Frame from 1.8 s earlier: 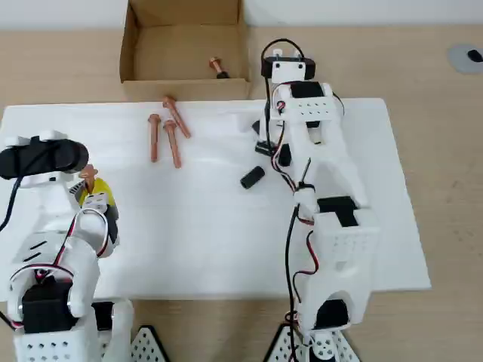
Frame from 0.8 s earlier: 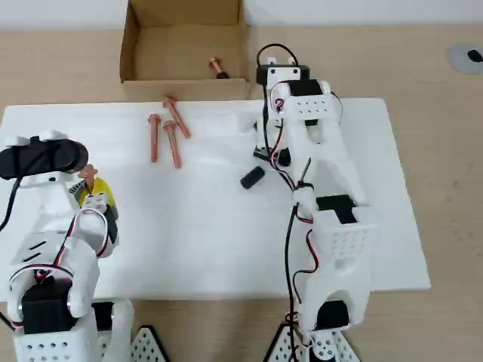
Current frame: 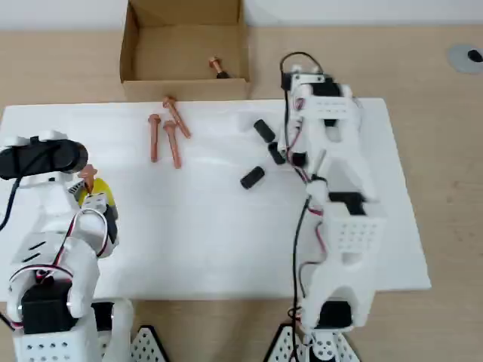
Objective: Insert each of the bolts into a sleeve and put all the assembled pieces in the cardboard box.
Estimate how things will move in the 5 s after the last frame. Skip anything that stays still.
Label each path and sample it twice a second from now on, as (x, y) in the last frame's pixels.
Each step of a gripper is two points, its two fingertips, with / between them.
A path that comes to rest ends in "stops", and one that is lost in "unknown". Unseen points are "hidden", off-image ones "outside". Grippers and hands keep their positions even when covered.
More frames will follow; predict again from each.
copper-colored bolt: (91, 186) (91, 186) (88, 184) (80, 185) (68, 200) (63, 215) (62, 211) (67, 201) (106, 186) (111, 186) (133, 186)
left gripper: (86, 180)/(96, 179) (86, 180)/(96, 179) (83, 177)/(93, 175) (72, 177)/(84, 174) (55, 191)/(68, 186) (45, 207)/(60, 200) (42, 202)/(57, 194) (45, 191)/(61, 182) (87, 175)/(104, 168) (93, 174)/(110, 168) (117, 172)/(134, 168)
right gripper: (296, 134)/(317, 133) (296, 134)/(314, 133) (290, 125)/(305, 123) (283, 107)/(299, 104) (275, 86)/(292, 82) (235, 102)/(251, 93) (220, 158)/(235, 147) (188, 199)/(202, 186) (139, 231)/(154, 215) (139, 230)/(154, 215) (145, 230)/(160, 214)

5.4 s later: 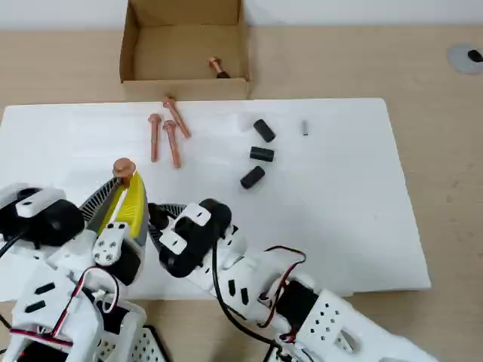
copper-colored bolt: (137, 189) (135, 187) (136, 182) (141, 180) (143, 179) (143, 179) (143, 179) (108, 179) (64, 179) (81, 167) (98, 155)
black cylindrical sleeve: (157, 216) (158, 214) (158, 214) (159, 215) (160, 214) (160, 213) (160, 213) (166, 205) (174, 195) (177, 195) (180, 194)
left gripper: (120, 176)/(137, 173) (118, 175)/(134, 170) (120, 168)/(137, 164) (126, 165)/(142, 161) (129, 164)/(144, 161) (128, 165)/(143, 162) (128, 165)/(143, 162) (89, 166)/(105, 161) (40, 167)/(58, 159) (59, 155)/(76, 148) (78, 143)/(95, 136)
right gripper: (149, 223)/(165, 207) (150, 221)/(166, 206) (150, 221)/(166, 206) (151, 221)/(167, 206) (152, 221)/(167, 206) (152, 221)/(167, 205) (152, 221)/(168, 205) (158, 213)/(174, 198) (165, 203)/(182, 189) (168, 203)/(185, 188) (171, 202)/(187, 188)

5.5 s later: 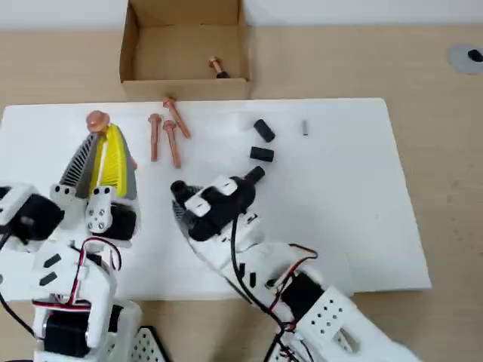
copper-colored bolt: (115, 143) (134, 150) (152, 157) (171, 164) (172, 159) (173, 156) (175, 155) (179, 154) (187, 139) (188, 132) (188, 134)
black cylindrical sleeve: (183, 194) (184, 191) (185, 188) (186, 185) (187, 183) (188, 181) (191, 179) (195, 174) (200, 170) stops
left gripper: (97, 131)/(113, 125) (116, 137)/(133, 132) (135, 142)/(152, 138) (155, 148)/(171, 145) (155, 143)/(171, 139) (156, 140)/(172, 136) (158, 142)/(176, 138) (161, 147)/(182, 143) (169, 146)/(190, 146) (152, 135)/(172, 136) (145, 125)/(168, 124)
right gripper: (174, 202)/(190, 188) (175, 199)/(191, 185) (177, 196)/(193, 181) (178, 193)/(194, 178) (179, 191)/(194, 176) (179, 190)/(195, 175) (183, 187)/(198, 172) (187, 183)/(203, 168) (192, 178)/(208, 163) stops

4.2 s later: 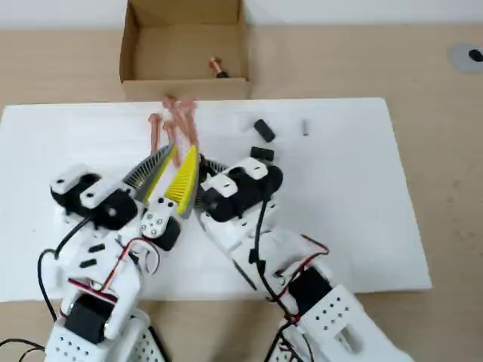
copper-colored bolt: (191, 130) (186, 134) (189, 133) (191, 132) (193, 133) (193, 132) (191, 130) (188, 127) (186, 125) (187, 125) (178, 137)
left gripper: (174, 144)/(194, 146) (138, 130)/(158, 130) (150, 121)/(174, 120) (161, 113)/(190, 110) (179, 120)/(209, 118) (181, 119)/(203, 118) (176, 121)/(190, 120) (168, 127)/(177, 125) (168, 132)/(177, 131) (168, 117)/(189, 116) (164, 116)/(188, 116)

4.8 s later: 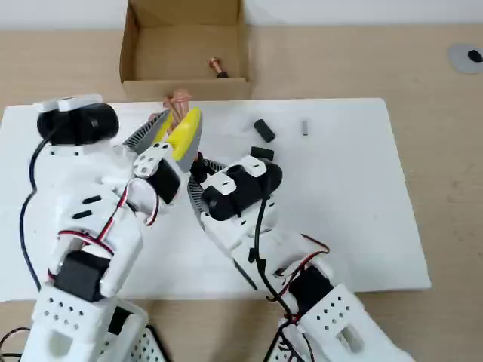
copper-colored bolt: (188, 124) (164, 156) (139, 188) (130, 197) (125, 201) (124, 203) (135, 202) (146, 201) (146, 201) (144, 201) (144, 176)
black cylindrical sleeve: (198, 167) (196, 166) (194, 165) (193, 165) (193, 165) (193, 165) (193, 165) (193, 165) (193, 165) (193, 165) (188, 169)
left gripper: (170, 109)/(198, 108) (155, 127)/(173, 127) (140, 144)/(148, 146) (128, 159)/(138, 159) (116, 172)/(133, 170) (110, 183)/(131, 179) (122, 183)/(144, 180) (134, 183)/(156, 180) (138, 190)/(156, 188) (138, 190)/(149, 188) (135, 165)/(148, 162)

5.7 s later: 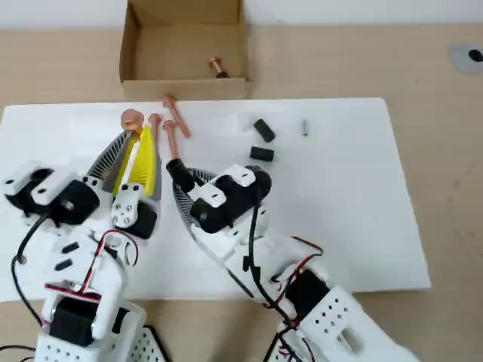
copper-colored bolt: (145, 141) (148, 141) (129, 136) (148, 133) (140, 121) (147, 120) (154, 121) (175, 127) (177, 130) (173, 129) (179, 124)
black cylindrical sleeve: (180, 175) (181, 175) (176, 161) (177, 170) (184, 160) (184, 160) (185, 159) (186, 161) (192, 160) (194, 157) (202, 150)
left gripper: (130, 130)/(147, 127) (132, 130)/(149, 126) (110, 126)/(128, 119) (129, 123)/(149, 116) (123, 111)/(140, 106) (130, 109)/(149, 104) (137, 109)/(155, 105) (155, 119)/(175, 114) (158, 122)/(178, 116) (154, 121)/(175, 115) (160, 115)/(181, 111)
right gripper: (174, 183)/(190, 170) (174, 183)/(191, 170) (169, 170)/(186, 154) (169, 177)/(186, 161) (177, 168)/(193, 152) (177, 168)/(194, 152) (177, 167)/(195, 152) (179, 169)/(195, 152) (183, 169)/(200, 152) (185, 167)/(202, 150) (193, 158)/(211, 143)

